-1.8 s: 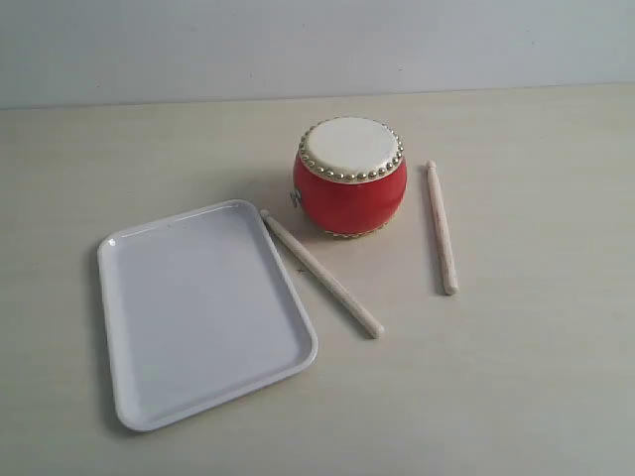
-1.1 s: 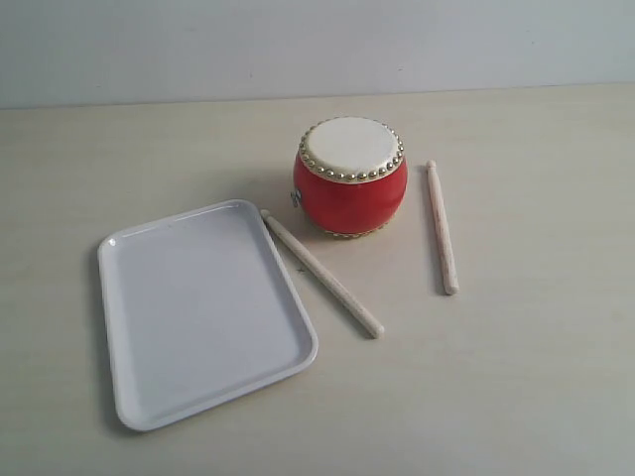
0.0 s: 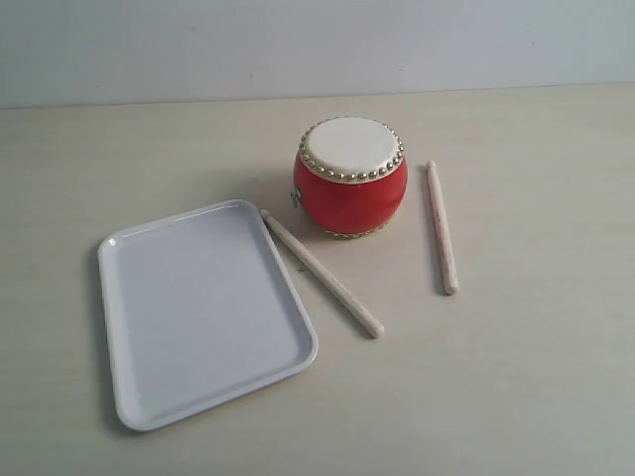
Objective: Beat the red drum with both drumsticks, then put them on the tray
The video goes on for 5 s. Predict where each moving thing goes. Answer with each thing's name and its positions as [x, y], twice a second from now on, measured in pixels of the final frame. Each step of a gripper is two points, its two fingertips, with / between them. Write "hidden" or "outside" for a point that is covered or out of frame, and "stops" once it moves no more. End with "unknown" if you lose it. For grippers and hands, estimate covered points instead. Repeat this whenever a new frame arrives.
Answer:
robot's right gripper: outside outside outside outside outside [500, 228]/[500, 228] [365, 243]/[376, 238] [330, 290]/[359, 269] [328, 304]/[355, 281] [333, 307]/[357, 286] [340, 300]/[351, 292]

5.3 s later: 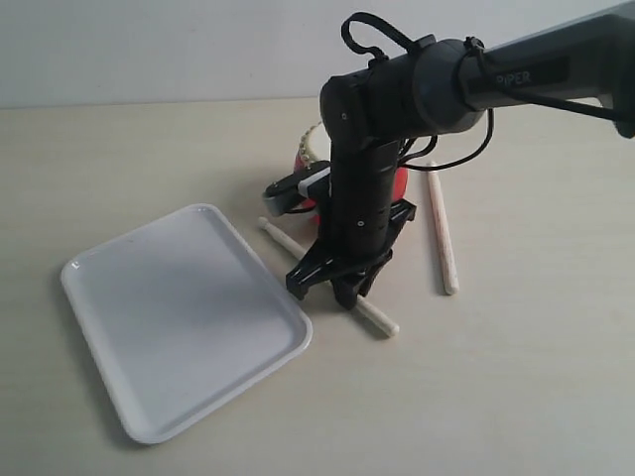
wooden drumstick: [328, 277] [286, 180] [246, 104] [214, 106] [181, 108] [166, 151] [170, 189] [166, 214] [152, 194] [144, 179] [143, 192]
robot's left gripper: outside outside outside outside [53, 261]/[53, 261] [116, 194]/[116, 194] [134, 215]/[134, 215] [131, 218]/[136, 203] [133, 241]/[140, 223] stops
robot's right gripper: [345, 306]/[357, 297] [329, 240]/[342, 233] [235, 136]/[252, 131] [228, 172]/[244, 167] [199, 144]/[216, 142] [174, 227]/[191, 227] [155, 238]/[170, 240] [160, 292]/[173, 291] [151, 273]/[165, 276] [133, 217]/[148, 223] [130, 242]/[145, 246]

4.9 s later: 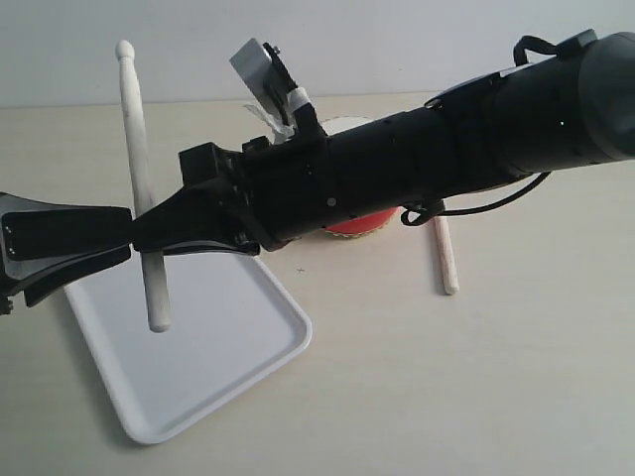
wooden drumstick: [142, 186] [150, 212] [145, 224] [132, 228] [121, 232] [122, 233] [126, 231] [125, 230] [120, 231] stops
robot's left gripper: [134, 243]/[140, 226] [132, 237]/[139, 218] [132, 237]/[139, 218] [132, 237]/[139, 218] [132, 237]/[139, 218] [132, 236]/[138, 216] [155, 259]/[164, 240] [153, 250]/[164, 231] [147, 250]/[162, 230] [156, 240]/[159, 233] [156, 240]/[159, 233]
robot's right gripper: [131, 238]/[145, 243] [146, 282]/[159, 284] [128, 265]/[142, 267] [108, 294]/[124, 293] [113, 291]/[129, 291] [114, 290]/[130, 292] [117, 289]/[133, 290] [119, 287]/[134, 288] [112, 290]/[127, 291] [112, 291]/[128, 292] [101, 287]/[141, 288]

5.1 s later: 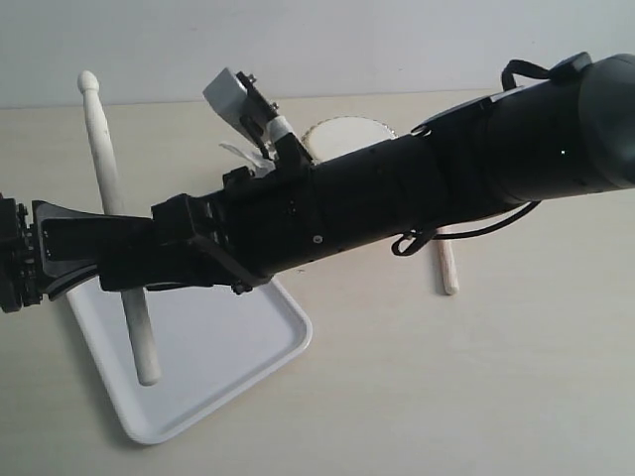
wooden drumstick: [118, 229] [117, 231] [122, 258] [122, 255] [122, 252] [121, 239] [120, 223] [123, 215] [128, 212] [124, 203] [122, 197]
robot's left gripper: [156, 240]/[159, 233] [150, 246]/[156, 240] [158, 271]/[162, 267] [159, 270]/[162, 266] [159, 267]/[163, 264] [160, 264]/[163, 261] [157, 266]/[167, 251] [156, 274]/[166, 259] [157, 272]/[165, 260] stops
robot's right gripper: [95, 277]/[140, 280] [258, 190]/[299, 197] [162, 168]/[211, 186] [119, 149]/[169, 169] [73, 186]/[129, 200] [92, 183]/[109, 188] [89, 156]/[106, 163] [115, 135]/[130, 144] [111, 141]/[126, 150] [104, 127]/[119, 136] [102, 124]/[120, 136]

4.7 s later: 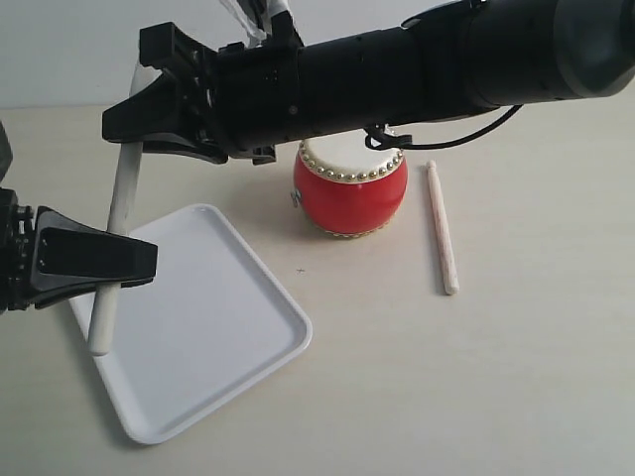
wooden drumstick: [122, 198] [122, 197] [123, 195] [123, 193] [123, 192] [123, 192] [123, 192] [118, 192] [108, 195] [180, 184] [215, 179]
wooden drumstick: [442, 227] [442, 227] [442, 227] [442, 227] [442, 227] [442, 227] [442, 226] [461, 208] [515, 146] [474, 173] [435, 148]
robot's left gripper: [159, 269]/[163, 263] [160, 267]/[163, 263] [160, 267]/[163, 263] [160, 264]/[163, 259] [160, 263]/[163, 259] [160, 263]/[163, 259] [160, 263]/[163, 259] [160, 262]/[163, 258] [113, 262]/[125, 262] [167, 231]/[182, 236] [192, 231]/[206, 236]
robot's right gripper: [103, 127]/[119, 136] [113, 84]/[150, 109] [329, 75]/[366, 86] [454, 199]/[499, 196] [446, 248]/[486, 241] [431, 253]/[469, 248] [426, 261]/[464, 257] [469, 260]/[486, 258] [533, 181]/[551, 176] [492, 204]/[508, 201] [452, 207]/[467, 203]

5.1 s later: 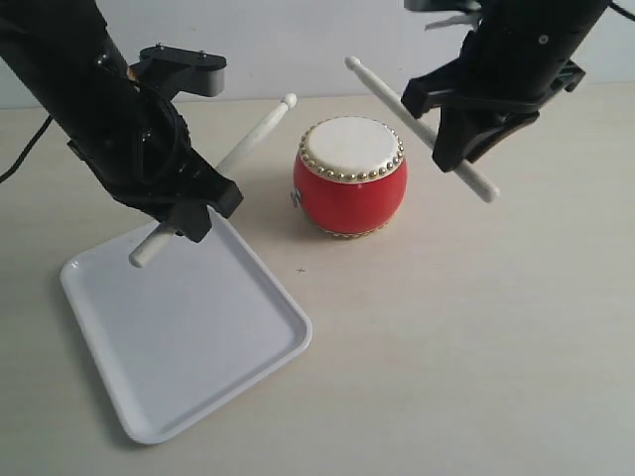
wooden drumstick: [213, 180] [220, 156] [243, 148] [238, 170] [211, 112] [191, 141] [184, 179] [190, 178] [221, 160] [253, 153] [247, 174]
wooden drumstick: [423, 130] [441, 101] [479, 77] [466, 91] [443, 121] [442, 164] [432, 143] [426, 193] [478, 114] [485, 148] [477, 149]
robot's left gripper: [191, 231]/[206, 237] [194, 226]/[207, 232] [208, 204]/[219, 212] [216, 210]/[227, 218] [177, 138]/[190, 146] [158, 206]/[170, 214] [153, 228]/[165, 237] [159, 230]/[170, 238] [188, 210]/[199, 218] [222, 192]/[233, 201] [191, 183]/[202, 191]
robot's right gripper: [441, 165]/[457, 161] [445, 219]/[460, 216] [494, 131]/[511, 126] [484, 130]/[500, 127] [436, 160]/[452, 157] [466, 230]/[482, 225] [447, 181]/[462, 177] [435, 237]/[450, 234] [498, 182]/[514, 176] [507, 209]/[523, 202] [477, 211]/[492, 207]

